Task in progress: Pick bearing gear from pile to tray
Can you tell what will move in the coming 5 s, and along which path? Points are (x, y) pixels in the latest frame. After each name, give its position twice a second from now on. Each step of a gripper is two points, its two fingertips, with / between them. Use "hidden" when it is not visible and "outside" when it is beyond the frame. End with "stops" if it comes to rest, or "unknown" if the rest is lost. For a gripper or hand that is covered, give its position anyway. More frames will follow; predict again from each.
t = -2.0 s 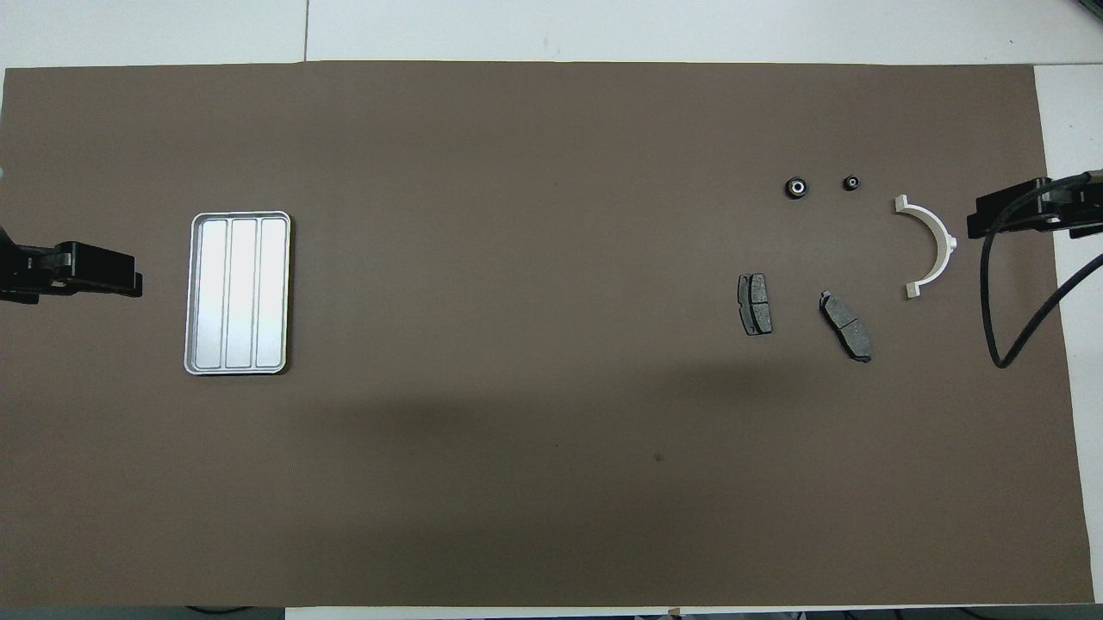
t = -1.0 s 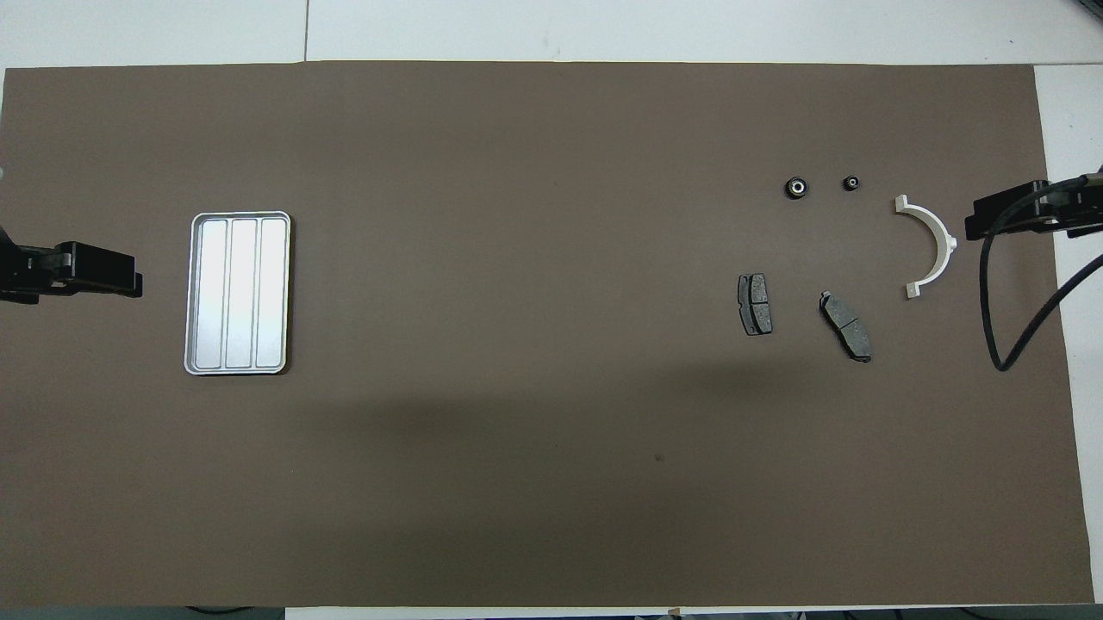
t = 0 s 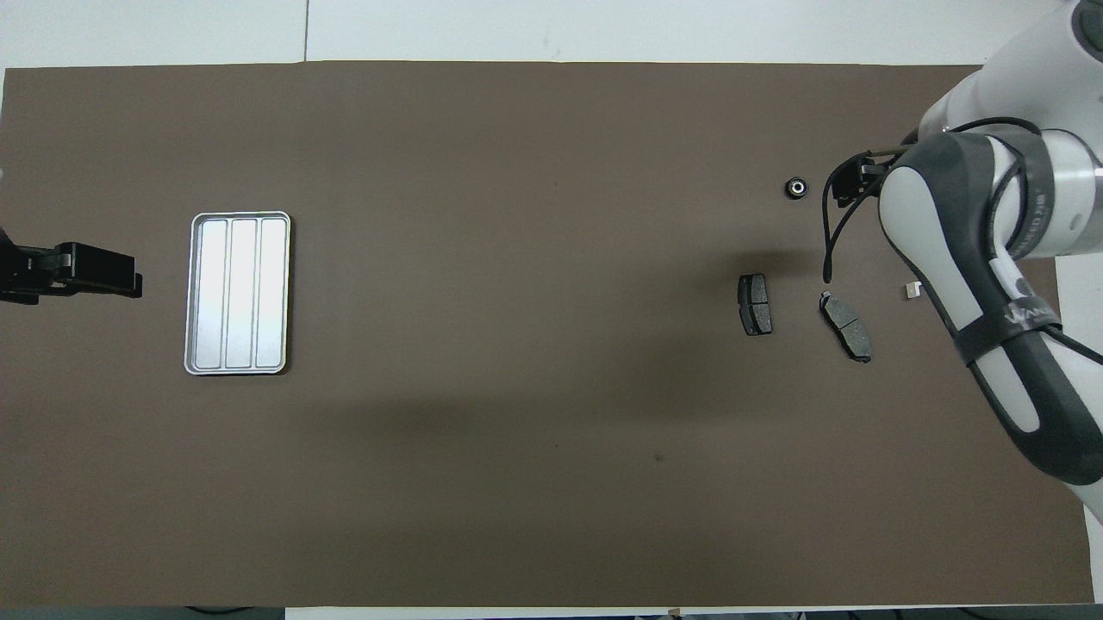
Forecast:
robot's right gripper: (915, 196)/(843, 199) (869, 200)/(804, 203) (846, 199)/(787, 202) (842, 198)/(783, 199) (837, 194)/(778, 194) (834, 188)/(776, 187) (831, 194)/(778, 192) (828, 198)/(780, 196) (817, 195)/(784, 194) stops

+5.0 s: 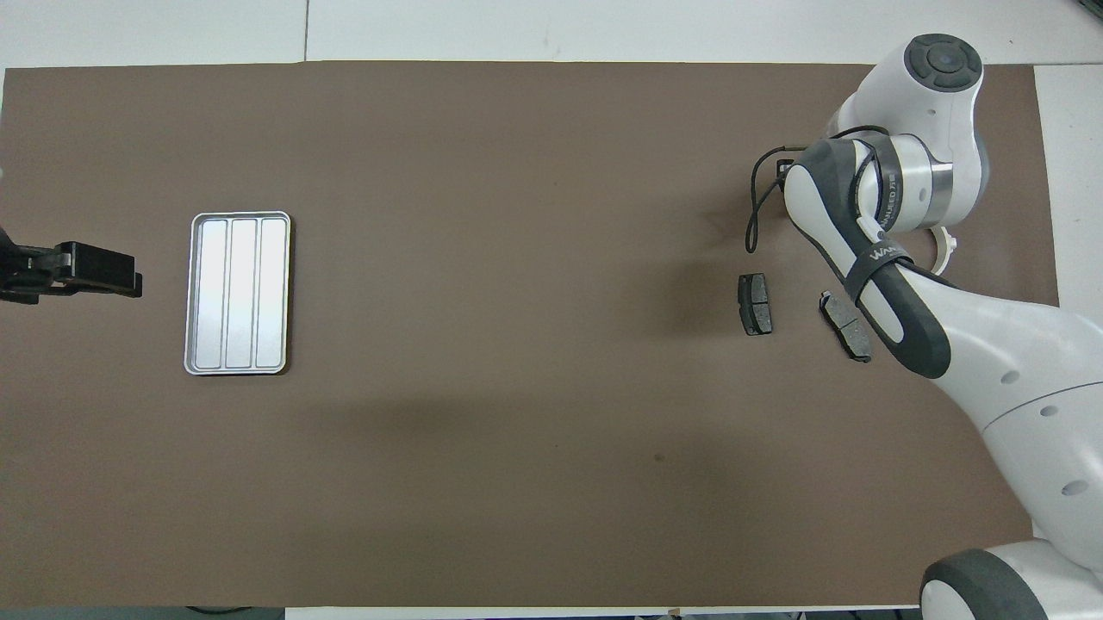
robot's right gripper: (814, 195)/(792, 195) (770, 195)/(747, 191) (637, 227)/(615, 216) (520, 283)/(500, 268) (465, 318)/(448, 301) (461, 328)/(446, 311) (464, 327)/(449, 310) (464, 325)/(448, 309) (469, 328)/(445, 301) (498, 288)/(465, 255) (606, 232)/(541, 199)

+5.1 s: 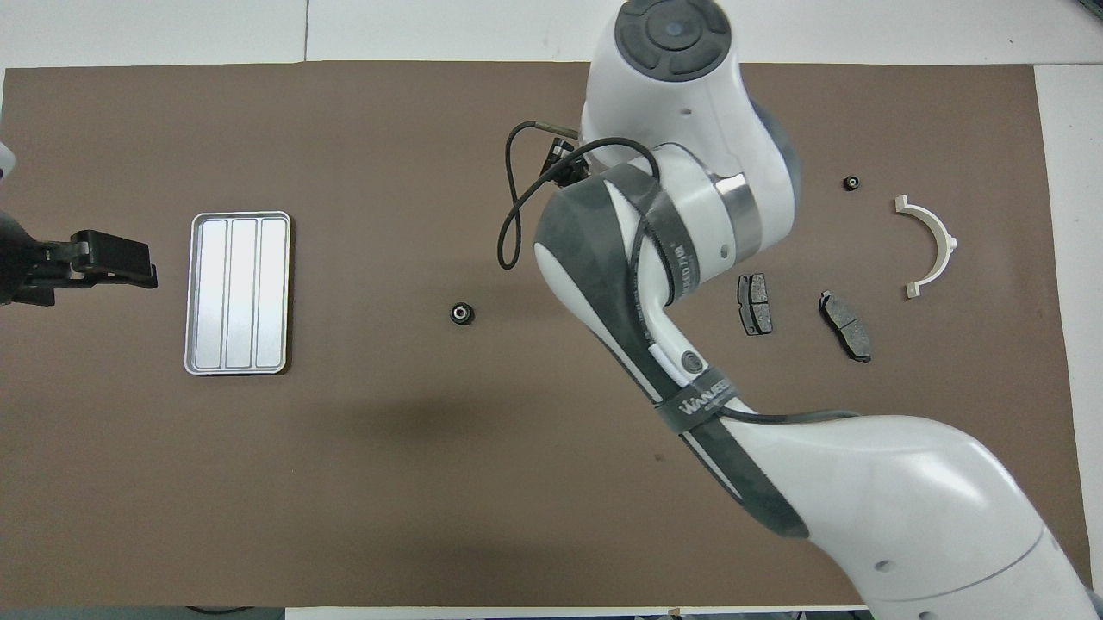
larger black bearing gear: (462, 313) (462, 313) (462, 313) (462, 313) (462, 313) (462, 313) (462, 313) (454, 311) (344, 299) (209, 307) (216, 322)
robot's left gripper: (143, 276)/(44, 293) (301, 268)/(222, 298) (442, 273)/(384, 302) (473, 284)/(420, 312) (477, 292)/(435, 316) (478, 293)/(435, 317) (471, 298)/(444, 314) (463, 298)/(444, 309) (338, 283)/(316, 293) (210, 294)/(186, 299) (224, 313)/(201, 318)
robot's right gripper: (639, 217)/(570, 191) (791, 159)/(717, 155) (901, 165)/(831, 168) (913, 171)/(847, 174) (906, 176)/(843, 179) (895, 177)/(835, 180) (888, 184)/(833, 187) (886, 187)/(832, 188) (879, 186)/(835, 187) stops

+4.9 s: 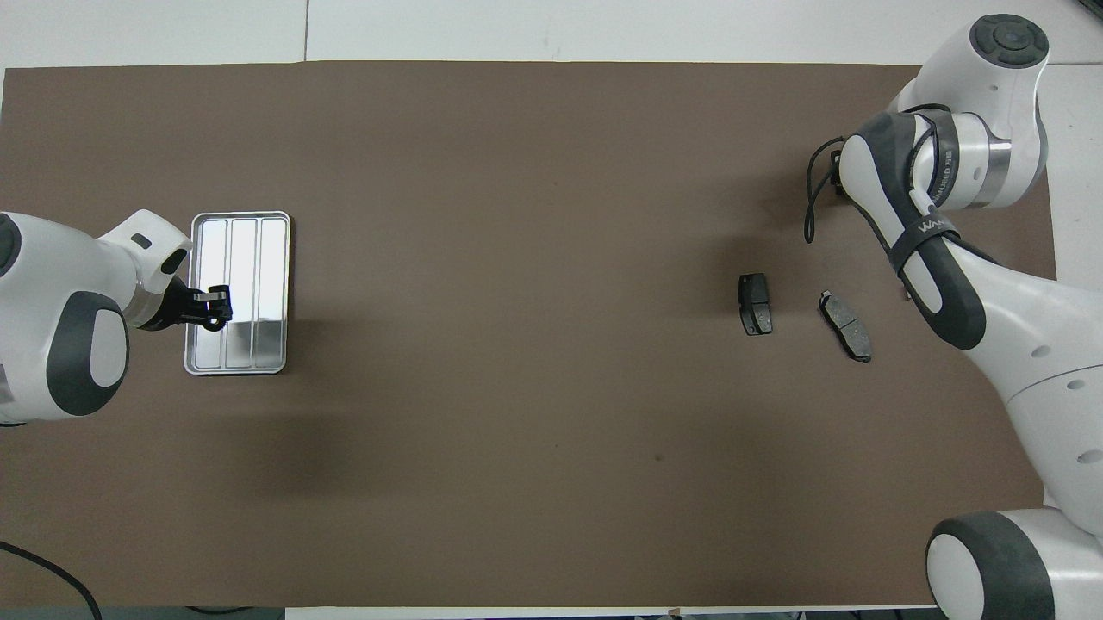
larger black bearing gear: (214, 320) (225, 331) (233, 338) stops
robot's left gripper: (222, 311)/(199, 315) (236, 324)/(214, 329) (240, 327)/(218, 332) (244, 327)/(217, 335) (233, 298)/(170, 315) (220, 282)/(153, 300) (221, 282)/(154, 300) (220, 281)/(154, 299) stops
robot's right gripper: (871, 187)/(840, 187) (870, 186)/(839, 187) (858, 186)/(839, 187) (856, 187)/(841, 187) (837, 190)/(821, 190) (741, 211)/(724, 207) (605, 250)/(588, 240) (495, 291)/(482, 279) (484, 298)/(473, 287) stops

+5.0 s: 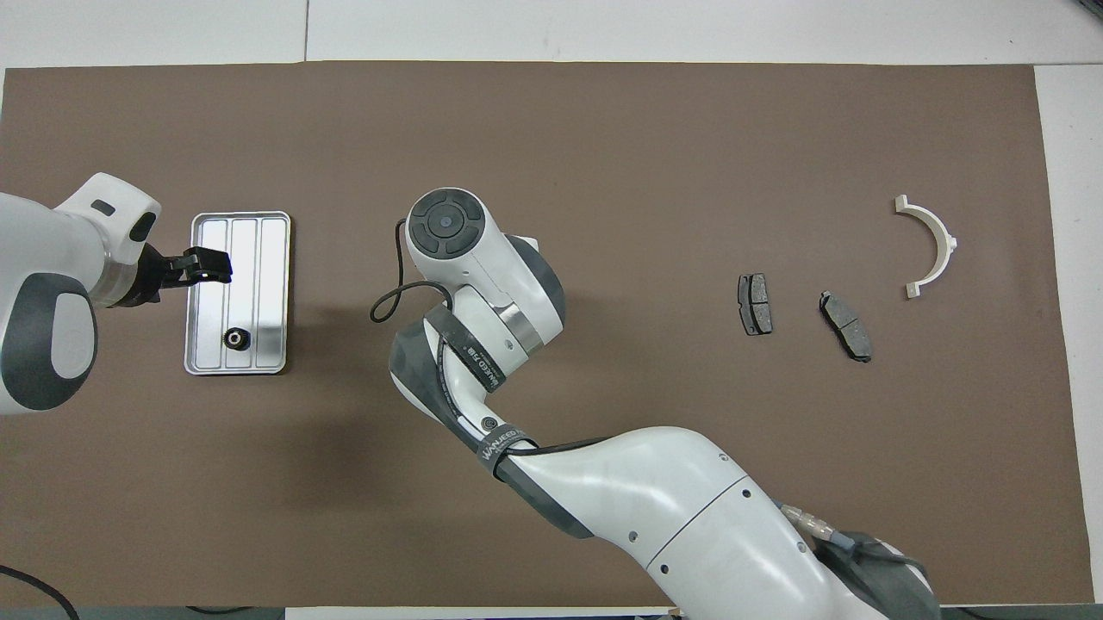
smaller black bearing gear: hidden hidden (477, 294) (477, 294) (477, 294) (477, 294) hidden hidden hidden hidden (227, 264)
robot's left gripper: (220, 273)/(153, 292) (225, 269)/(160, 289) (318, 248)/(257, 277) (465, 249)/(411, 280) (478, 268)/(430, 295) (489, 274)/(448, 298) (486, 279)/(454, 298) (486, 282)/(460, 299) (472, 289)/(459, 297) (329, 255)/(313, 263) (229, 258)/(213, 263)
robot's right gripper: (481, 301)/(468, 288) (503, 283)/(460, 238) (626, 205)/(555, 162) (895, 155)/(801, 149) (1047, 198)/(951, 201) (1091, 239)/(990, 241) (1090, 245)/(989, 246) (1070, 241)/(973, 242) (1085, 238)/(985, 240) stops

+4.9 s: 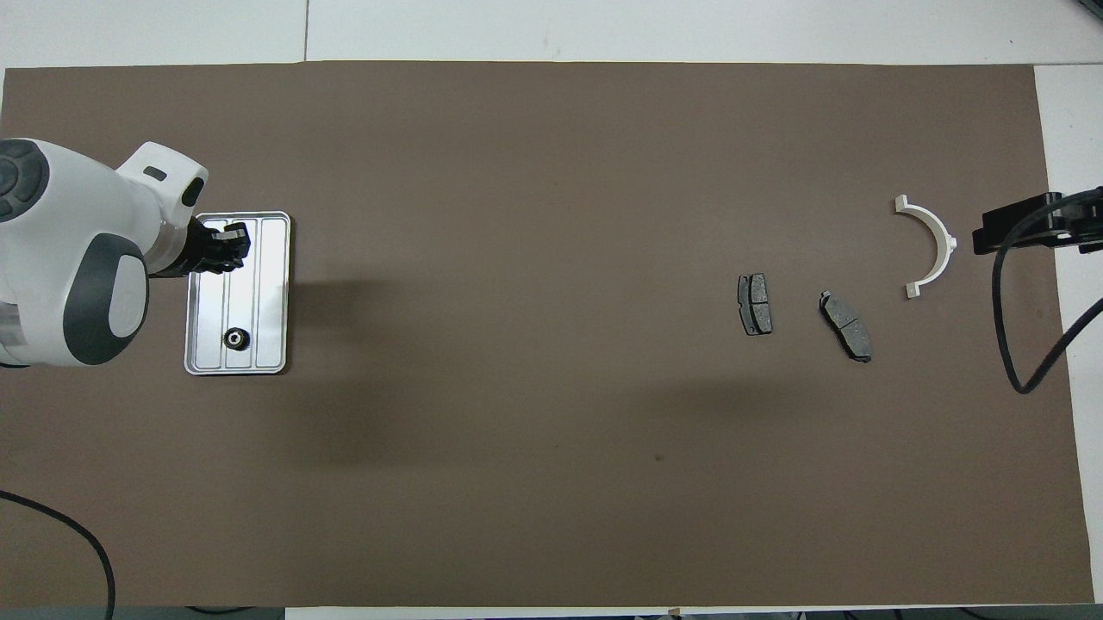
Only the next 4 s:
robot's left gripper: (233, 258)/(217, 263) (232, 264)/(217, 269) (233, 266)/(219, 271) (241, 268)/(224, 274) (205, 245)/(145, 266) (117, 266)/(27, 295) (148, 277)/(58, 302) (161, 265)/(72, 290) (148, 253)/(56, 277)

